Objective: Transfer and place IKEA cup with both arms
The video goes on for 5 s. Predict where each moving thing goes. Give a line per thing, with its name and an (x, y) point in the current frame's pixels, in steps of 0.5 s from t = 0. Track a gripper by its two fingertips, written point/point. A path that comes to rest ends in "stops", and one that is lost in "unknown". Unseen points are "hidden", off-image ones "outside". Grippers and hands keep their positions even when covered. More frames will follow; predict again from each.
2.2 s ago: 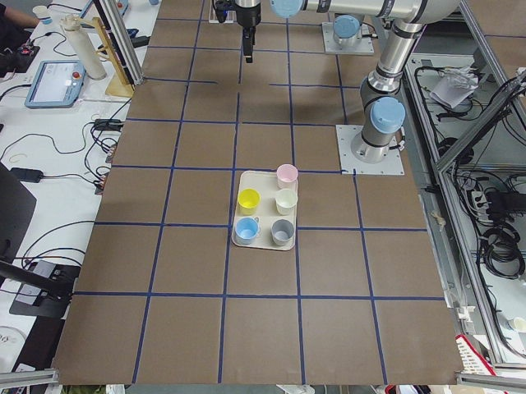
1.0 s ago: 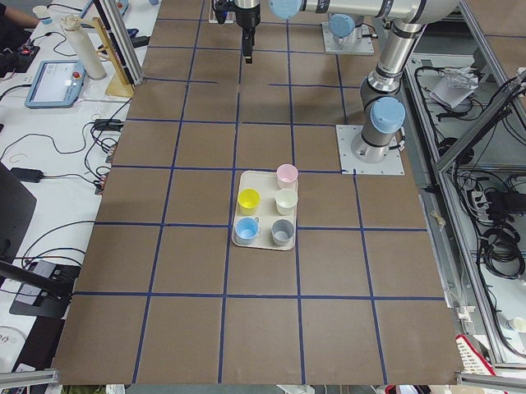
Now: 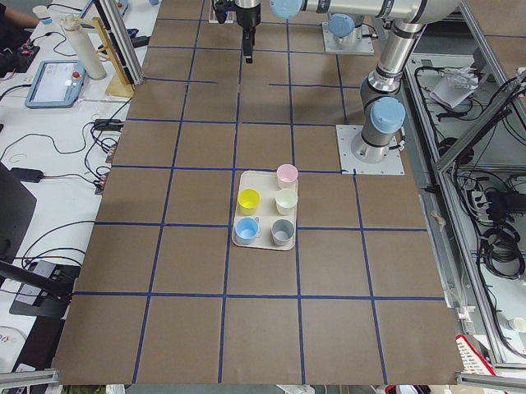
robot's left gripper: (250, 63)/(252, 47) (250, 63)/(252, 46) (250, 62)/(252, 46) (249, 61)/(251, 44) (249, 55)/(251, 38) (250, 48)/(251, 27) (255, 51)/(252, 25) (253, 40)/(244, 15) (249, 34)/(240, 11) (248, 32)/(239, 10) (249, 28)/(240, 6)

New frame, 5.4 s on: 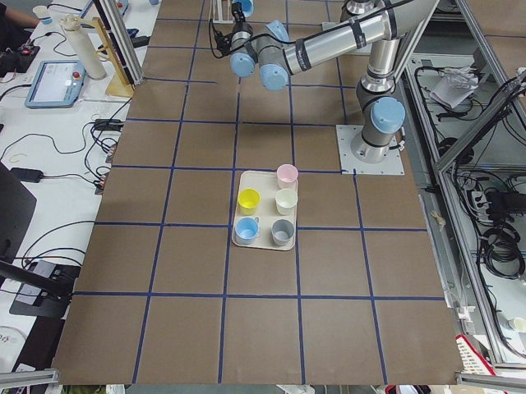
light blue cup: (243, 7) (244, 8) (244, 9) (244, 13) (243, 16) (246, 34) (253, 85) (249, 126) (248, 146) (249, 162) (249, 173)
robot's left gripper: (247, 25)/(238, 4) (247, 23)/(241, 6) (246, 16)/(244, 9) (246, 10)/(246, 9) (247, 10)/(246, 9) (249, 44)/(249, 43) (254, 94)/(254, 93) (247, 134)/(247, 134) (244, 166)/(244, 165) (243, 176)/(243, 175) (244, 180)/(245, 180)
robot's right gripper: outside outside/(238, 0) outside/(238, 2) outside/(237, 1) outside outside outside outside outside outside outside

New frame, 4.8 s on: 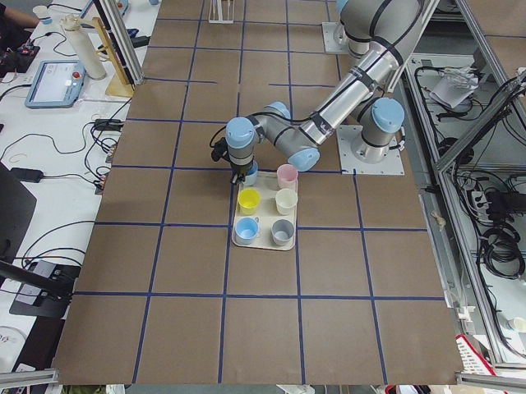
robot's left gripper: (243, 180)/(244, 179) (246, 180)/(247, 179) (242, 185)/(248, 173) (232, 174)/(242, 154) (228, 115)/(236, 97) (242, 62)/(244, 46) (246, 52)/(247, 37) (245, 51)/(246, 36) (243, 52)/(245, 37) (243, 54)/(244, 38) (244, 57)/(244, 40)

